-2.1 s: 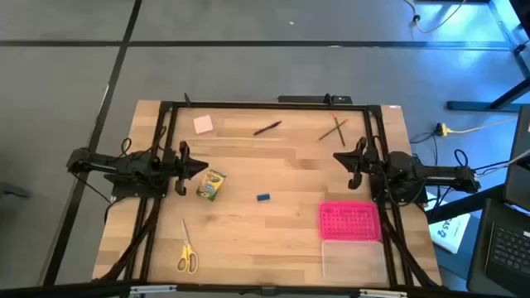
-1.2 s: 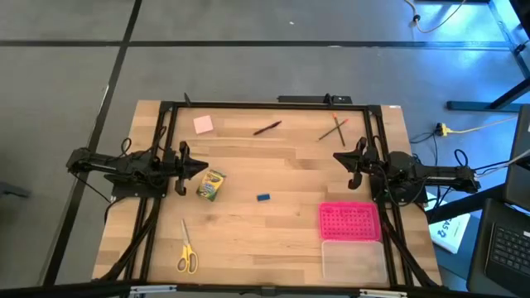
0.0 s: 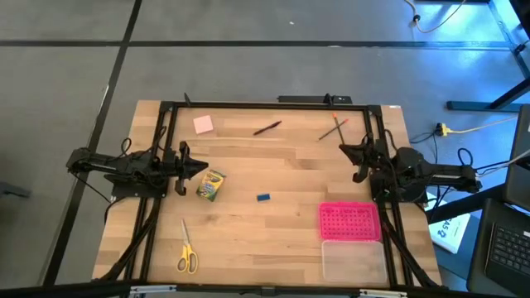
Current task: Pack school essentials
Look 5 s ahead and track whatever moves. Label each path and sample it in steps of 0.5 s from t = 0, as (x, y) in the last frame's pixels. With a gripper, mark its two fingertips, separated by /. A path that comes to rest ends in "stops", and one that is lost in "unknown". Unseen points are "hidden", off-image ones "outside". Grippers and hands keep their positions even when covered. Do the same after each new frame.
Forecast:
robot's left gripper: (209, 165)/(209, 166) (209, 164)/(209, 165) (199, 150)/(199, 151) stops
robot's right gripper: (339, 145)/(339, 145) (337, 132)/(337, 132) (331, 128)/(331, 128) (311, 151)/(312, 150) (296, 163)/(296, 151) (309, 140)/(319, 133) (294, 158)/(294, 145) (274, 187)/(271, 175) (266, 196)/(263, 185) (263, 203)/(260, 193) (263, 204)/(260, 194)

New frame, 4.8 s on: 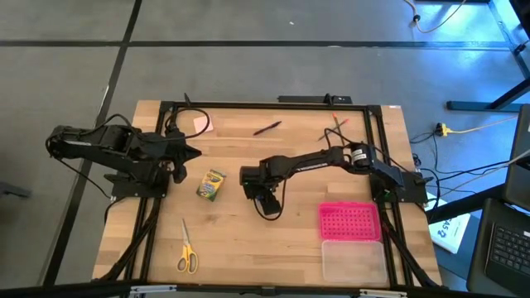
robot's left gripper: (202, 153)/(202, 154) (202, 153)/(202, 154) (202, 153)/(202, 154) (202, 153)/(202, 154) (202, 153)/(202, 154) (202, 153)/(202, 154) (202, 153)/(202, 154) (202, 157)/(202, 158) (203, 158)/(203, 159) (232, 167)/(231, 168) (244, 172)/(244, 173)
robot's right gripper: (263, 204)/(260, 194) (262, 204)/(260, 194) (263, 204)/(261, 193) (262, 201)/(262, 197) (262, 201)/(262, 197) (267, 197)/(266, 193) (271, 185)/(270, 181) (284, 170)/(284, 166) (315, 184)/(316, 179) (334, 220)/(335, 215) (332, 249)/(332, 244)

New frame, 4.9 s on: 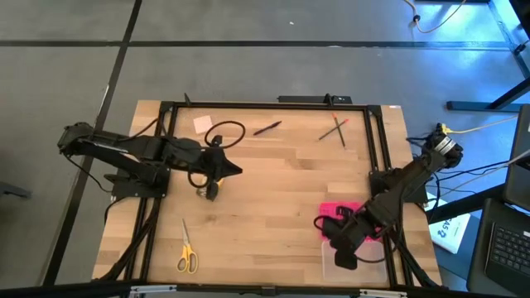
blue eraser: hidden hidden hidden hidden hidden hidden hidden (332, 243) (332, 243) (326, 238) (313, 231)
pink and clear pencil box: (352, 242) (352, 242) (352, 242) (352, 242) (352, 240) (352, 239) (352, 238) (352, 238) (351, 238) (346, 233) (332, 225)
robot's right gripper: (332, 246)/(332, 242) (330, 253)/(330, 248) (333, 250)/(332, 246) (331, 249)/(331, 245) (331, 249)/(331, 244) (331, 255)/(330, 246) (334, 236)/(334, 231) (333, 220)/(333, 220) (325, 213)/(325, 213) (318, 204)/(318, 204) (306, 195)/(306, 195)

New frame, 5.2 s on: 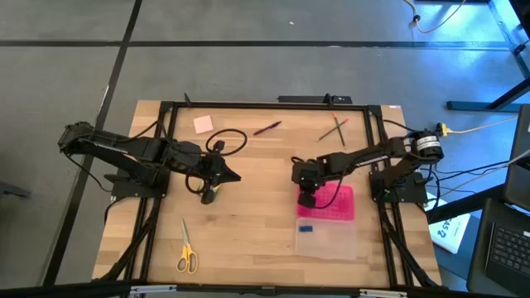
blue eraser: (306, 228) (303, 226) (303, 226) (303, 226) (300, 228) (296, 231) (291, 236) (285, 241) (285, 241) (283, 242) (278, 242)
pink and clear pencil box: (325, 221) (324, 219) (324, 219) (324, 219) (321, 220) (316, 222) (310, 225) (303, 228) (303, 229) (302, 229) (298, 230)
robot's right gripper: (301, 189)/(301, 189) (310, 183)/(310, 183) (339, 179)/(339, 179) (359, 193)/(359, 193) (359, 197)/(359, 197) (354, 204)/(354, 204) (337, 208)/(337, 208) (336, 208)/(336, 208) (340, 225)/(340, 225) (335, 231)/(335, 231) (329, 233)/(329, 233)

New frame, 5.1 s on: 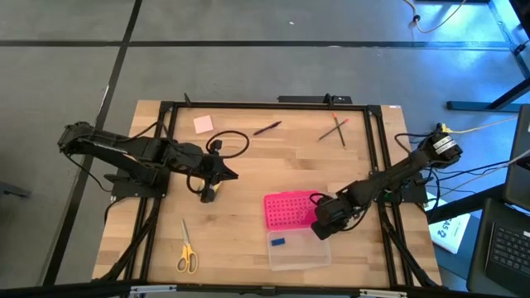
robot's left gripper: (238, 176)/(238, 178) (228, 180)/(228, 181) (210, 208)/(211, 208) (195, 245)/(196, 245) (194, 252)/(195, 252) (189, 254)/(190, 255) (187, 256)/(189, 256) (187, 261)/(197, 263) (192, 260)/(202, 262) stops
robot's right gripper: (329, 233)/(329, 233) (323, 206)/(323, 206) (313, 194)/(313, 194) (309, 198)/(309, 198) stops

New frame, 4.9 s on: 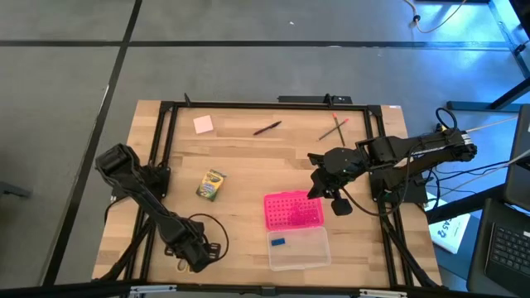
yellow-handled scissors: (187, 251) (187, 251) (187, 251) hidden hidden hidden hidden (218, 241) (220, 238) (222, 235) (228, 222)
robot's left gripper: (194, 257)/(204, 258) (193, 259)/(203, 260) (194, 258)/(204, 259) (195, 259)/(204, 259) (195, 259)/(198, 260) (197, 259)/(197, 259) (206, 261)/(206, 261) (212, 259)/(212, 259) (212, 257)/(212, 257) (213, 254)/(213, 254) (217, 243)/(217, 243)
robot's right gripper: (309, 199)/(308, 197) (309, 199)/(308, 197) (309, 199)/(308, 197) (309, 199)/(308, 197) (309, 199)/(308, 197) (309, 199)/(308, 197) (308, 199)/(308, 197) (307, 199)/(306, 197) (332, 209)/(332, 208) (330, 222)/(330, 221) (326, 224)/(326, 222)

